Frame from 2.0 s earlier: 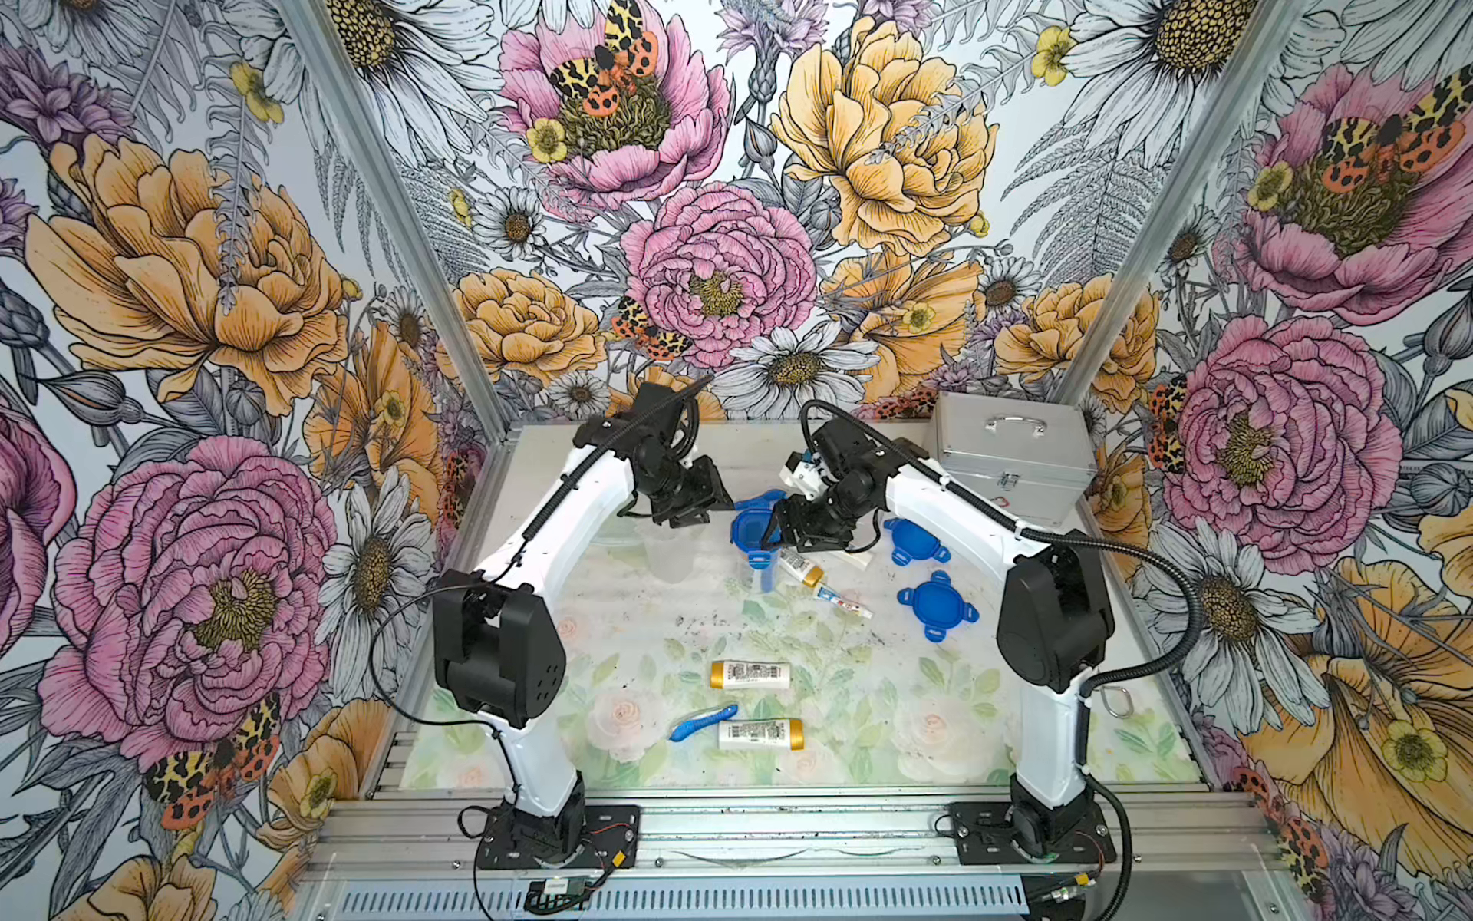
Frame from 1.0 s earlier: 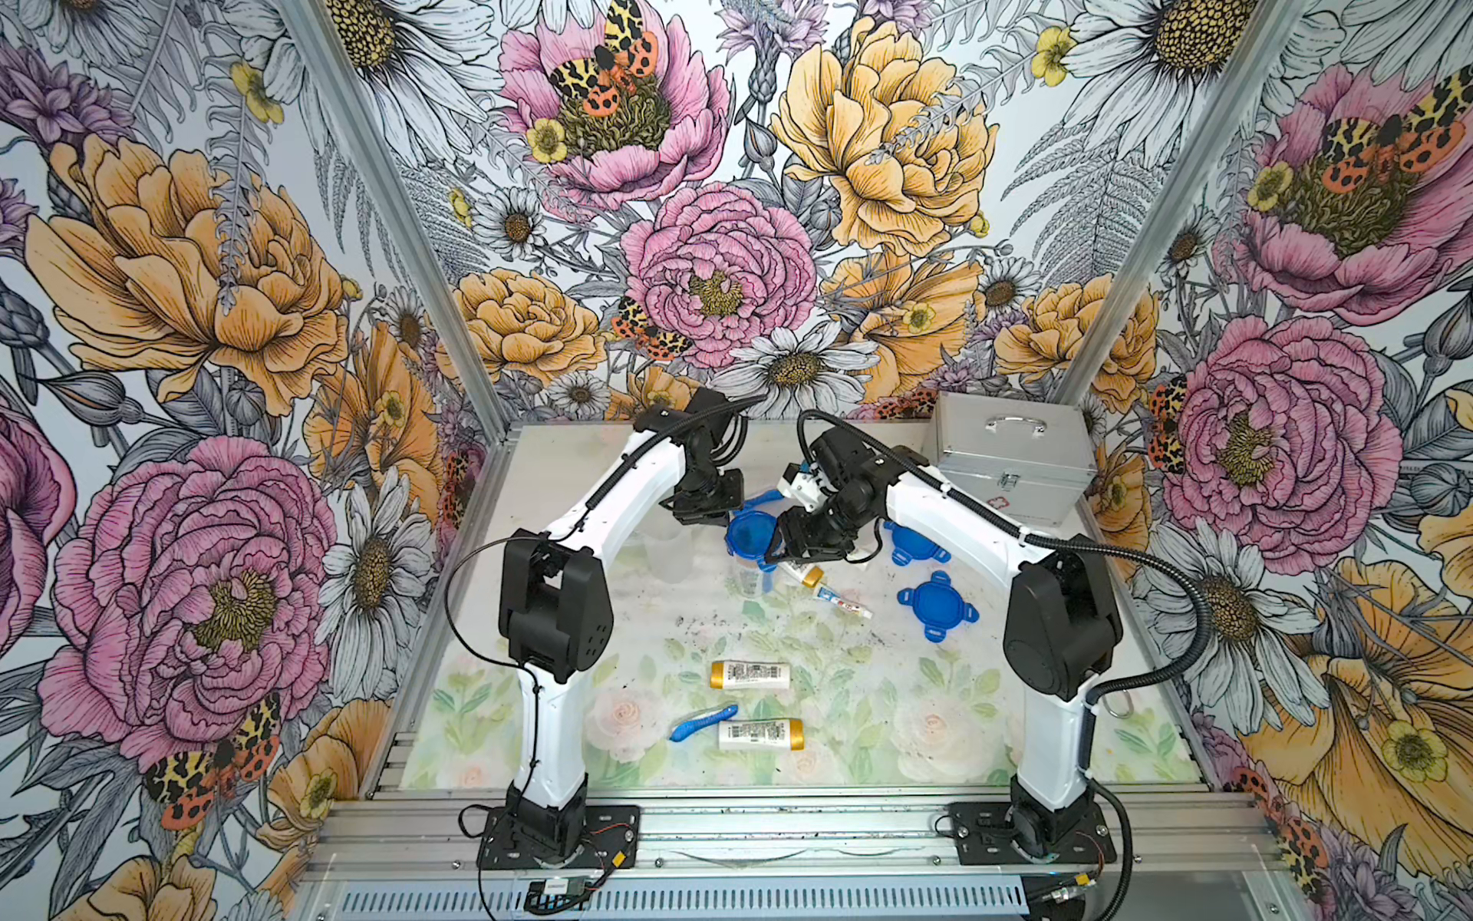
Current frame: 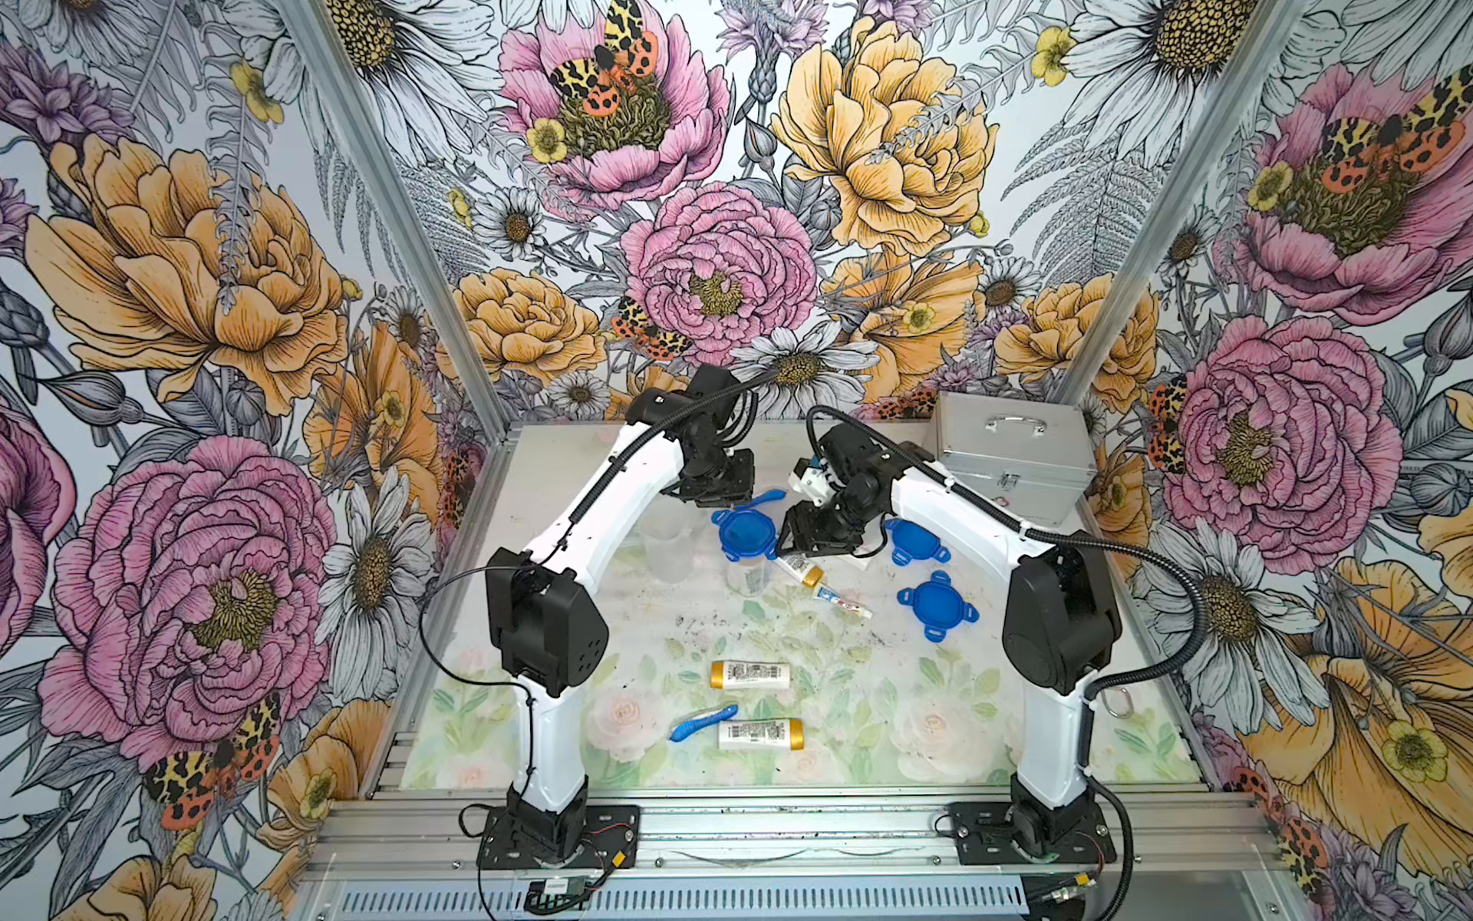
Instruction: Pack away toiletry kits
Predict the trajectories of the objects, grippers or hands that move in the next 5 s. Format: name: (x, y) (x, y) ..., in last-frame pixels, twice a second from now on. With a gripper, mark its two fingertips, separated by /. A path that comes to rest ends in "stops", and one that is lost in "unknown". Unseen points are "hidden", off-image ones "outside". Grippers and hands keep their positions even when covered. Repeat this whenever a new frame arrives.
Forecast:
blue snap lid: (746, 532) (743, 532) (747, 535) (748, 539) (748, 544) (746, 545) (747, 546) (748, 546) (748, 546) (737, 519) (720, 498)
clear plastic container: (748, 560) (746, 560) (747, 561) (748, 565) (748, 569) (748, 570) (748, 571) (748, 571) (748, 571) (738, 545) (722, 524)
robot's left gripper: (732, 503)/(750, 501) (724, 512)/(754, 511) (722, 523)/(755, 519) (732, 533)/(765, 523) (724, 539)/(764, 524) (709, 529)/(766, 517) (715, 533)/(775, 522) (721, 545)/(780, 535) (720, 545)/(778, 536) (718, 539)/(770, 534) (674, 464)/(723, 455)
robot's right gripper: (777, 552)/(805, 554) (777, 555)/(805, 556) (774, 555)/(802, 557) (775, 558)/(802, 561) (771, 554)/(799, 557) (776, 563)/(811, 566) (797, 556)/(843, 563) (811, 551)/(857, 560) (821, 545)/(866, 555) (827, 537)/(871, 549) (834, 540)/(880, 553)

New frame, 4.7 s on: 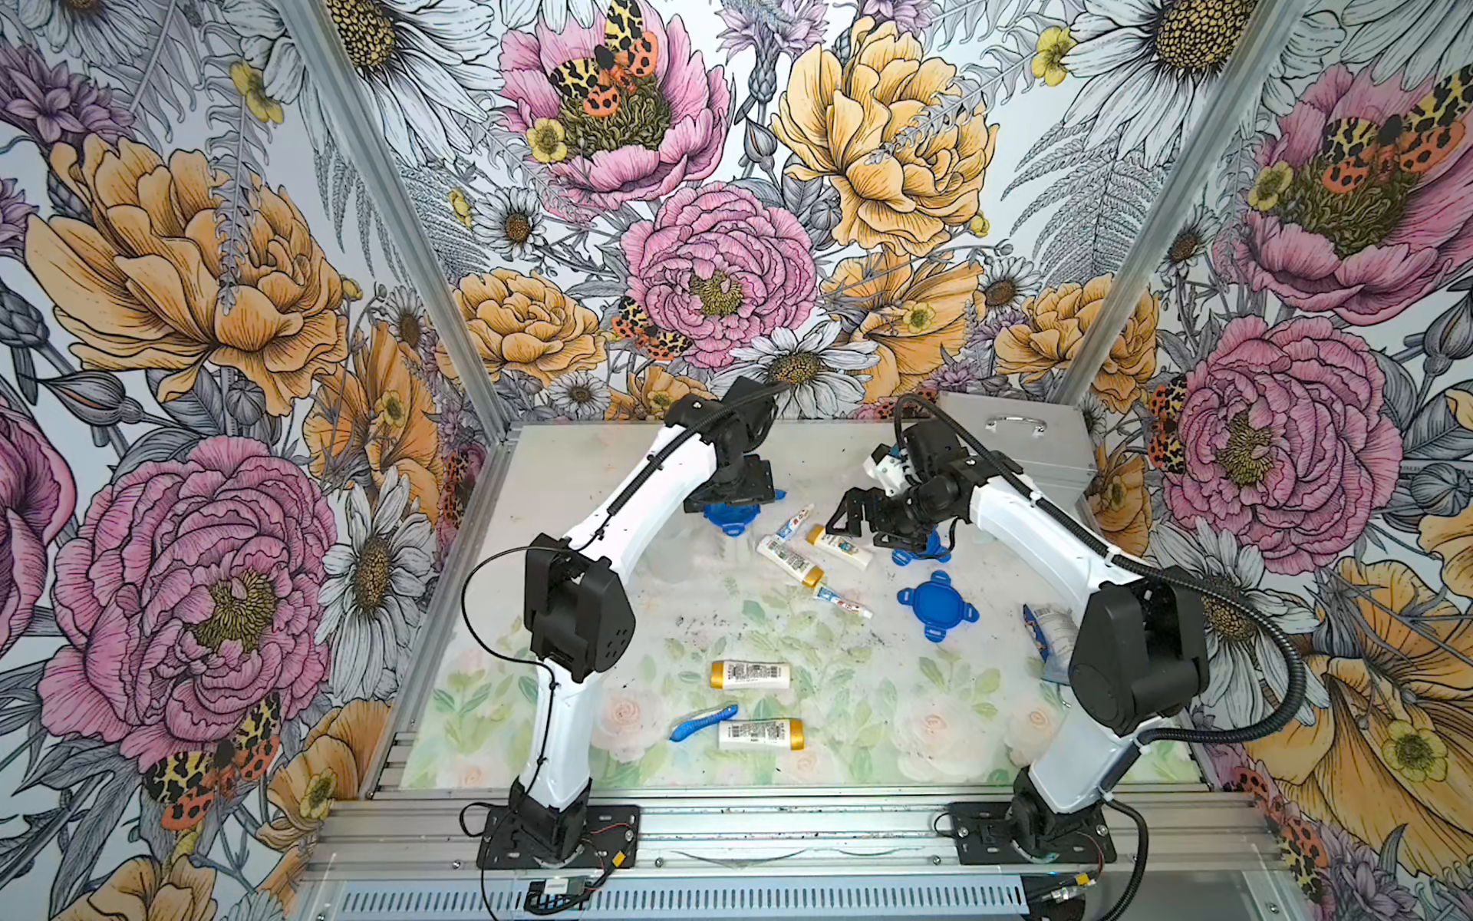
blue snap lid: (732, 509) (712, 491) (692, 474) (672, 456) stops
clear plastic container: (734, 534) (714, 517) (694, 499) (674, 481) stops
robot's left gripper: (706, 506)/(758, 499) (661, 467)/(709, 460) (651, 465)/(703, 457) (635, 451)/(690, 441) (638, 514)/(703, 503) (718, 658)/(779, 677) (725, 680)/(779, 687) (731, 682)/(790, 662) (737, 686)/(790, 655) (730, 678)/(774, 651) (747, 662)/(789, 652)
robot's right gripper: (829, 530)/(874, 542) (833, 542)/(879, 554) (833, 529)/(880, 539) (821, 545)/(871, 544) (792, 558)/(838, 546) (833, 633)/(882, 624) (872, 645)/(923, 651) (866, 627)/(915, 636) (865, 612)/(911, 618) stops

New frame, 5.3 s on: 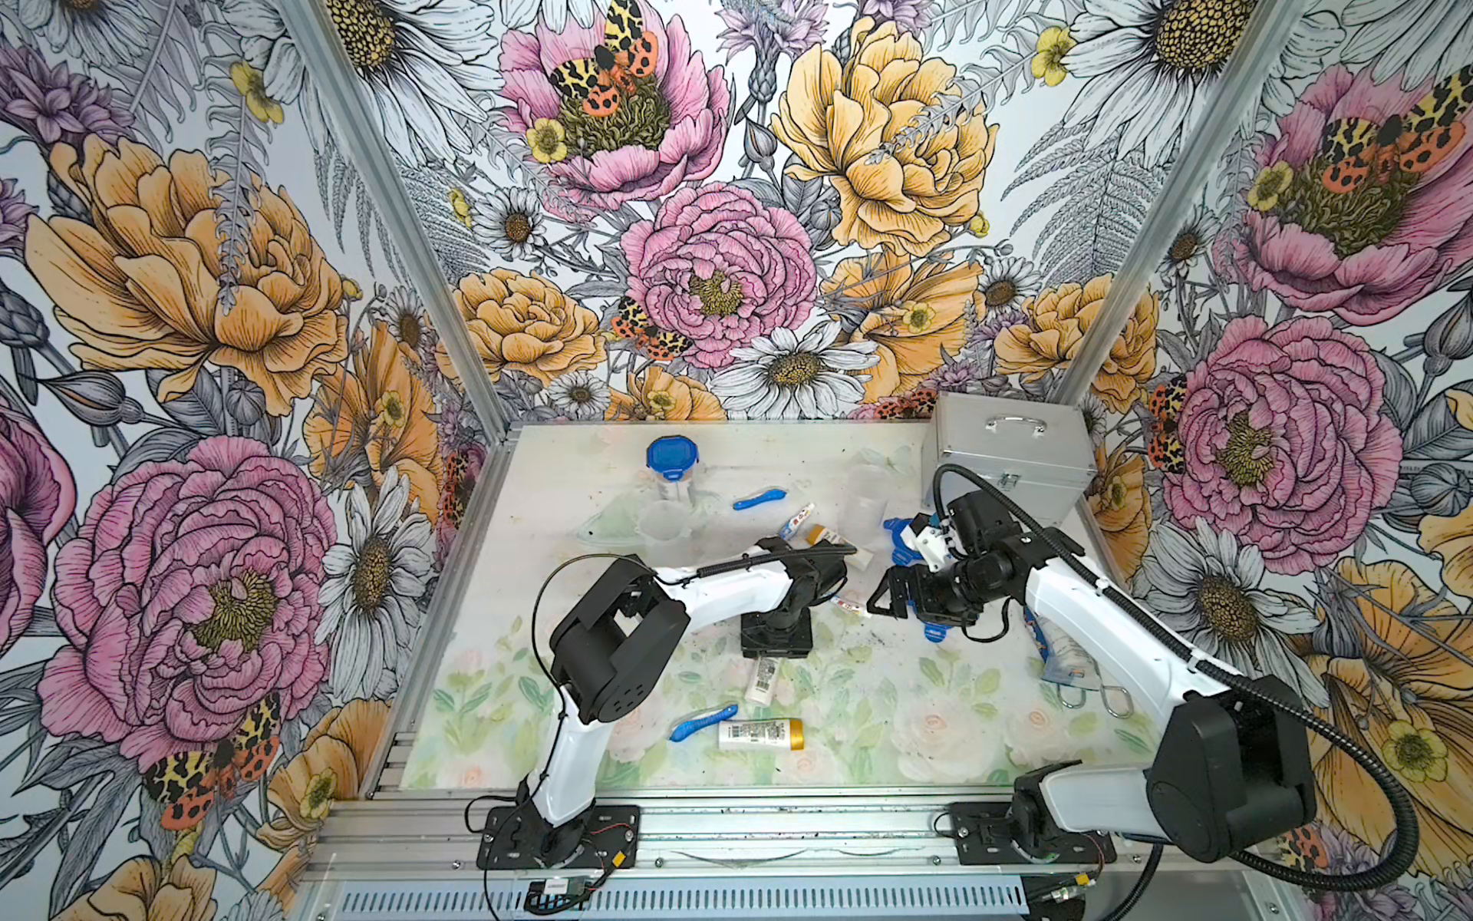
white bottle with orange cap: (766, 668) (757, 663) (707, 536) hidden hidden hidden hidden hidden hidden (670, 543) (670, 543)
white bottle with orange cap: hidden hidden (792, 562) (792, 562) (792, 562) (792, 562) (792, 562) (790, 566) (782, 584) (785, 599) (789, 601)
robot's left gripper: (756, 656)/(786, 657) (750, 647)/(772, 651) (649, 483)/(673, 477) (646, 466)/(668, 461) (651, 481)/(672, 478) (651, 501)/(672, 497) (648, 504)/(681, 498) (651, 507)/(685, 500) (619, 506)/(653, 494) (624, 510)/(662, 498) (743, 534)/(785, 528)
robot's right gripper: (870, 607)/(917, 614) (873, 602)/(920, 610) (840, 576)/(886, 580) (804, 565)/(850, 566) (799, 567)/(846, 567) (792, 574)/(838, 570) (787, 568)/(829, 560) (767, 556)/(806, 546) (733, 573)/(764, 561) (740, 623)/(768, 608) (830, 614)/(873, 616)

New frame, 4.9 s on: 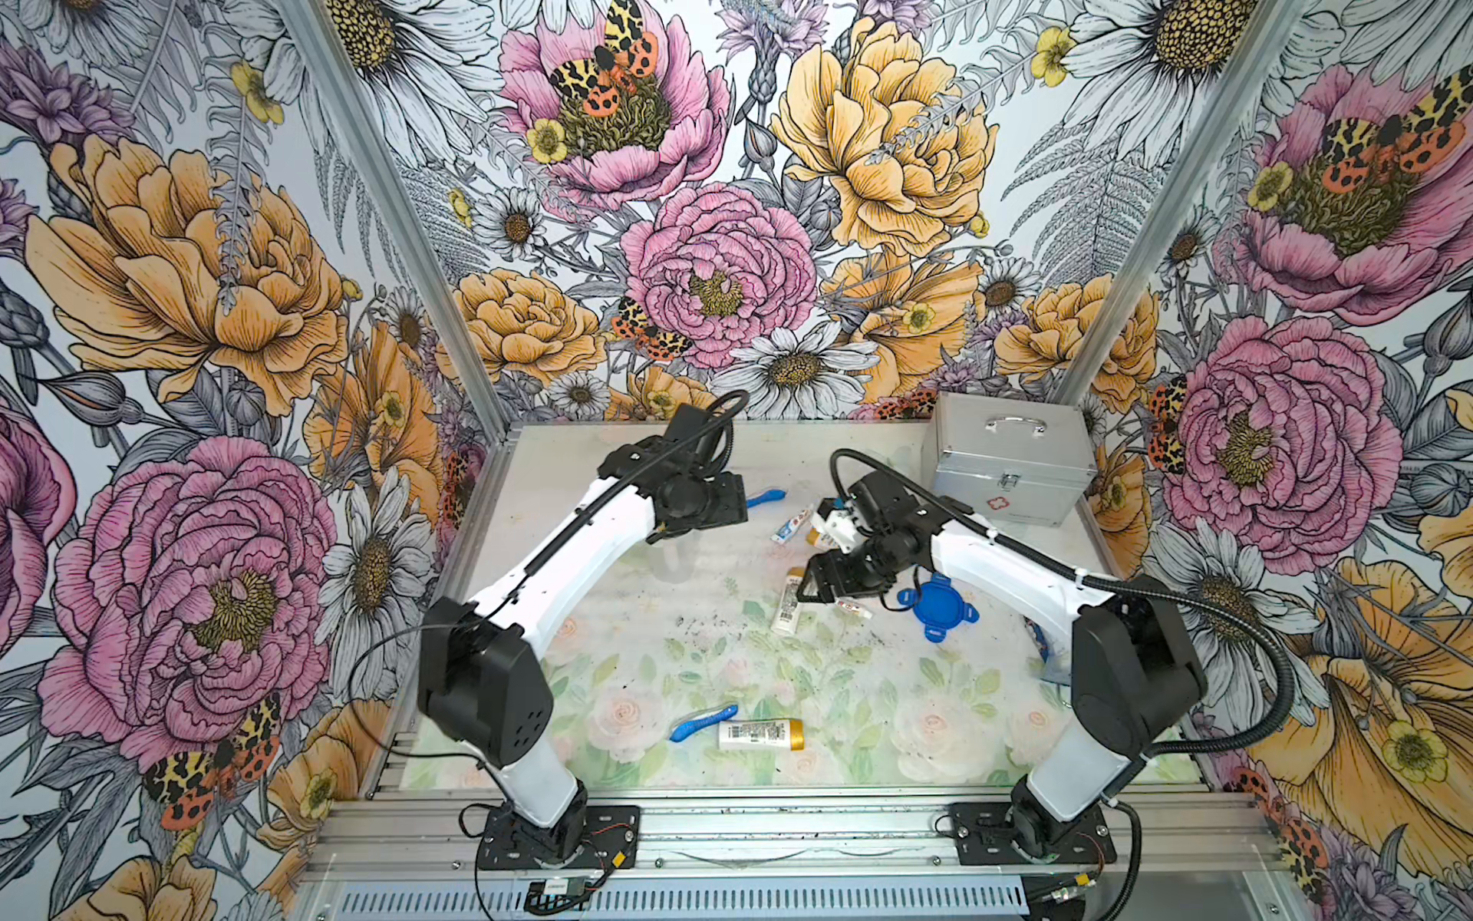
white bottle with orange cap: (789, 601) (787, 601) (779, 609) (773, 615) hidden hidden (714, 530) (682, 502) (669, 503) (663, 509) (656, 510)
robot's left gripper: (705, 518)/(746, 510) (768, 595)/(810, 597) (780, 612)/(800, 617) (761, 616)/(774, 619) (740, 624)/(754, 628) (728, 621)/(742, 624) (670, 625)/(723, 617) (599, 685)/(650, 650) (589, 693)/(637, 652) (590, 694)/(639, 654) (594, 678)/(645, 641)
robot's right gripper: (799, 597)/(835, 593) (860, 613)/(907, 622) (868, 607)/(915, 618) (832, 575)/(876, 586) (736, 565)/(766, 572) (723, 587)/(732, 590) (708, 533)/(717, 534) (674, 456)/(685, 454) (651, 481)/(662, 476) (649, 481)/(660, 475) (639, 484)/(650, 478)

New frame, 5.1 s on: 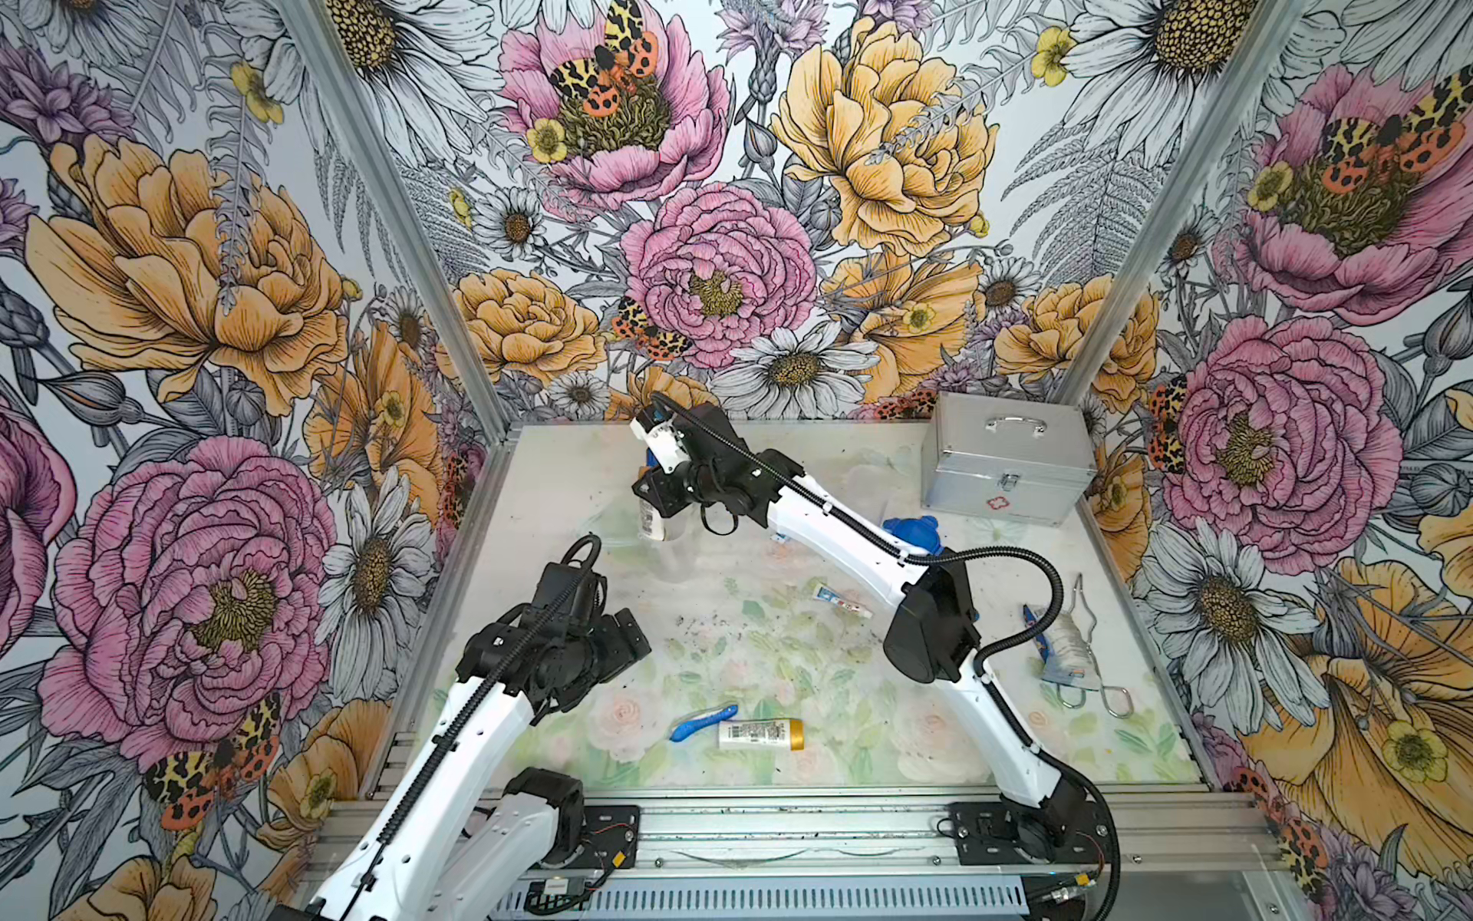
white bottle with orange cap: (654, 511) (658, 511) (662, 511) (667, 511) (675, 503) (684, 515) (688, 530) stops
robot's left gripper: (594, 679)/(645, 642) (594, 680)/(644, 643) (595, 680)/(645, 644) (597, 683)/(647, 647) (598, 682)/(648, 646) (599, 681)/(650, 644) (603, 680)/(656, 646) (645, 695)/(695, 674) (653, 711)/(698, 696) (677, 725)/(721, 727) (695, 735)/(725, 741)
robot's right gripper: (638, 485)/(648, 480) (641, 483)/(651, 478) (644, 483)/(654, 477) (646, 481)/(656, 476) (662, 467)/(672, 461) (664, 480)/(674, 474) (669, 494)/(679, 487) (666, 497)/(679, 490) (678, 511)/(700, 501) (814, 540)/(845, 542) (844, 543)/(875, 551)

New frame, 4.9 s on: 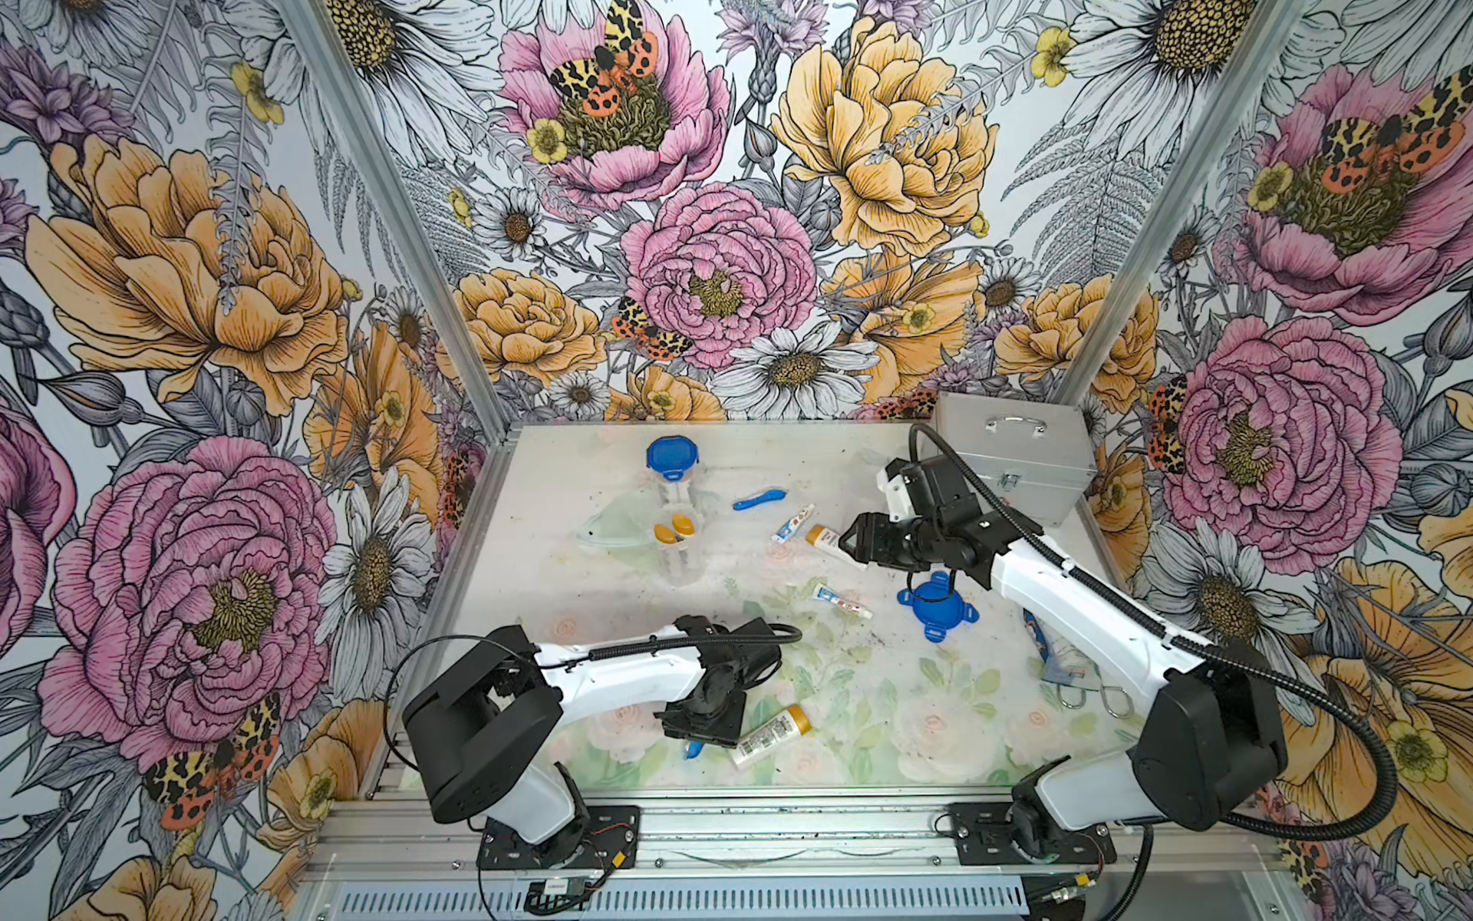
blue folding toothbrush: (702, 730) (719, 722) hidden hidden hidden (727, 576) (693, 477) (681, 508) (685, 527) (685, 552) hidden
robot's left gripper: (690, 734)/(724, 741) (713, 731)/(725, 734) (730, 644)/(743, 646) (729, 633)/(742, 636) (727, 626)/(740, 628) (687, 626)/(737, 625) (610, 671)/(660, 644) (594, 682)/(642, 649) (588, 678)/(637, 644) (592, 653)/(644, 623) (721, 605)/(776, 598)
robot's right gripper: (841, 542)/(872, 549) (837, 578)/(866, 588) (784, 605)/(808, 615) (729, 596)/(745, 602) (726, 606)/(731, 607) (717, 564)/(722, 565) (687, 455)/(693, 453) (667, 486)/(674, 483) (676, 510)/(683, 506) (674, 514)/(689, 503) (826, 520)/(859, 517)

